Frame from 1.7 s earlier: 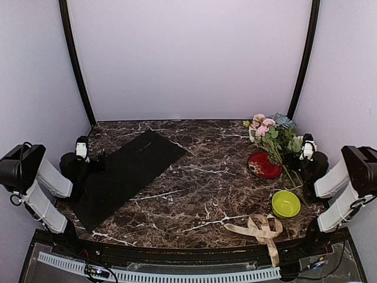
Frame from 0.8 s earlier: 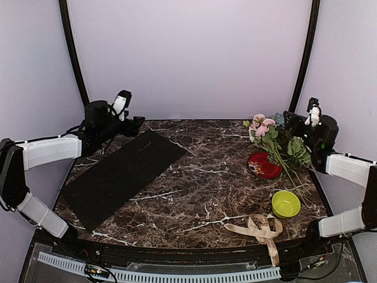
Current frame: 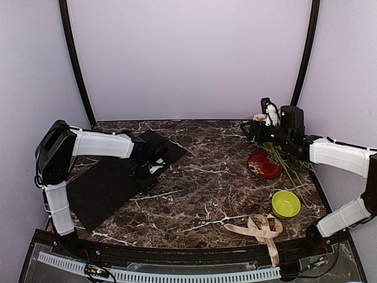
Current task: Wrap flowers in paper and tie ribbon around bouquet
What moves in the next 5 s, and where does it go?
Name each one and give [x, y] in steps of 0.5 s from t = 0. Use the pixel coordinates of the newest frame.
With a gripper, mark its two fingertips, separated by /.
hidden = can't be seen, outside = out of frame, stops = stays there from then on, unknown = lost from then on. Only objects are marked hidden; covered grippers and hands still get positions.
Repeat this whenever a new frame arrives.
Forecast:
black wrapping paper: [123, 177] [120, 174] [117, 170] [124, 172] [146, 182] [143, 180] [145, 181] [146, 181] [146, 181] [147, 179] [154, 167]
left gripper: [141, 189]/[154, 181] [142, 185]/[154, 178] [143, 181]/[154, 175] [144, 160]/[151, 152] [149, 144]/[151, 141] [151, 151]/[158, 138] [135, 155]/[139, 145] [124, 160]/[127, 152] [126, 166]/[129, 158] [129, 169]/[131, 162] [137, 164]/[138, 159]
right gripper: [247, 137]/[241, 126] [246, 138]/[239, 126] [245, 138]/[238, 127] [238, 140]/[230, 129] [214, 145]/[206, 137] [204, 147]/[195, 141] [197, 150]/[189, 141] [191, 156]/[183, 146] [184, 168]/[178, 158] [178, 168]/[175, 161] [177, 153]/[175, 150]

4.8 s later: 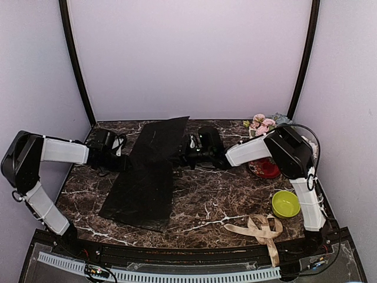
black wrapping paper: [149, 176] [164, 150] [180, 124] [186, 114] [186, 118] [188, 126] [189, 127] [182, 133] [179, 139] [180, 141] [180, 144]
left gripper: [131, 168]/[132, 163] [148, 156]/[149, 151] [164, 144]/[166, 139] [170, 140]/[173, 134] [167, 141]/[171, 133] [161, 138]/[165, 131] [161, 138]/[164, 132] [167, 132]/[169, 128] [171, 130]/[172, 127] [173, 130]/[174, 127] [174, 131]/[175, 128]
right gripper: [175, 161]/[173, 157] [180, 138]/[178, 134] [185, 114]/[183, 110] [185, 106]/[184, 102] [183, 109]/[182, 105] [182, 110]/[181, 106] [182, 109]/[181, 105] [188, 110]/[185, 105] [191, 118]/[187, 113] [201, 119]/[196, 111] [180, 142]/[175, 133]

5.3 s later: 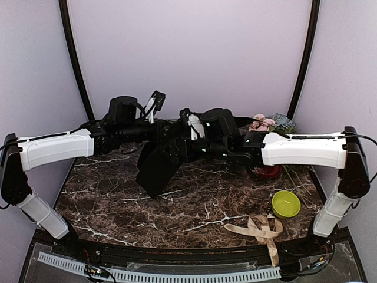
black wrapping paper: [179, 146] [179, 146] [180, 145] [180, 146] [180, 148] [179, 150] [177, 153] [176, 154] [176, 153] [181, 159] [178, 173]
left gripper: [174, 132]/[175, 129] [174, 132]/[175, 129] [175, 135]/[176, 132] [177, 137]/[177, 134] [177, 140]/[180, 134] [177, 138]/[184, 129] [178, 134]/[182, 128] [167, 134]/[169, 131] [142, 124]/[143, 122] [133, 131]/[134, 128] [126, 132]/[128, 125]
right gripper: [166, 157]/[161, 147] [183, 143]/[179, 134] [192, 125]/[190, 117] [192, 121]/[190, 114] [192, 123]/[191, 117] [191, 125]/[191, 121] [189, 127]/[188, 123] [196, 129]/[195, 126] [218, 138]/[217, 135] [231, 156]/[229, 152] [233, 172]/[231, 166]

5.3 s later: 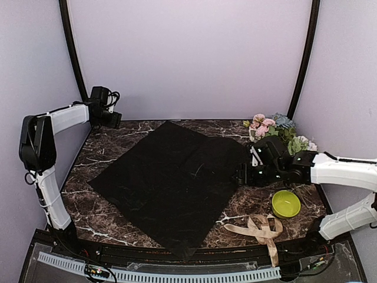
pink flower stem: [273, 145] [273, 145] [273, 145] [273, 145] [273, 145] [273, 145] [273, 145] [276, 133] [279, 117] [244, 116] [178, 140]
left gripper: [118, 129]/[121, 116] [119, 154]/[126, 146] [120, 180]/[130, 176] [124, 177]/[136, 175] [131, 154]/[139, 147] [138, 148]/[145, 138] [138, 147]/[147, 138] stops
right gripper: [234, 181]/[232, 172] [227, 176]/[222, 166] [220, 170]/[213, 161] [219, 173]/[213, 162] [245, 145]/[240, 133] [278, 153]/[272, 148] [284, 157]/[279, 155] [283, 144]/[278, 142] [281, 126]/[278, 125] [244, 123]/[241, 121] [181, 139]/[179, 136]

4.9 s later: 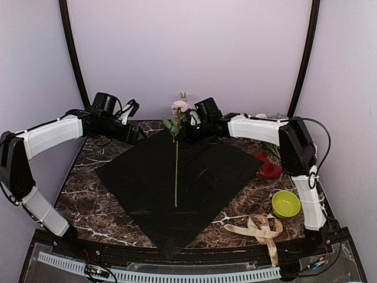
pink flower stem: [178, 138] [178, 154] stops
pale pink flower stem: [272, 143] [272, 143] [272, 143] [272, 143] [272, 143] [271, 144] [271, 143] [272, 143] [272, 142] [273, 122] [241, 94]
right gripper: [178, 140]/[177, 137] [199, 137]/[192, 129] [233, 142]/[226, 136] [267, 147]/[259, 143] [283, 150]/[275, 147] [282, 151]/[274, 148] [282, 149]/[274, 146] [280, 146]/[273, 144] [277, 149]/[273, 146] [276, 129]/[272, 127] [242, 105]/[239, 102]

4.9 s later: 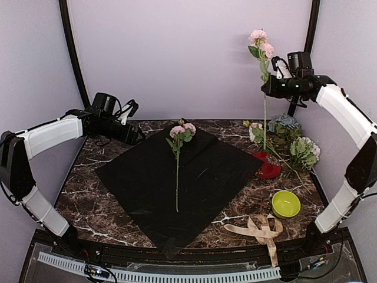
pale pink flower stem: [263, 78] [178, 139] [183, 152] [194, 158] stops
white flower stem: [271, 149] [271, 149] [271, 149] [271, 149] [271, 149] [272, 148] [277, 146] [284, 117] [276, 73] [214, 98] [174, 143]
right gripper: [265, 91]/[262, 88] [179, 146]/[177, 143] [197, 140]/[191, 130] [278, 137]/[268, 133] [282, 150]/[273, 146] [284, 158]/[278, 154] [286, 157]/[281, 154] [290, 137]/[285, 135] [276, 103]/[273, 100] [213, 121]/[210, 117] [177, 156]/[175, 153]

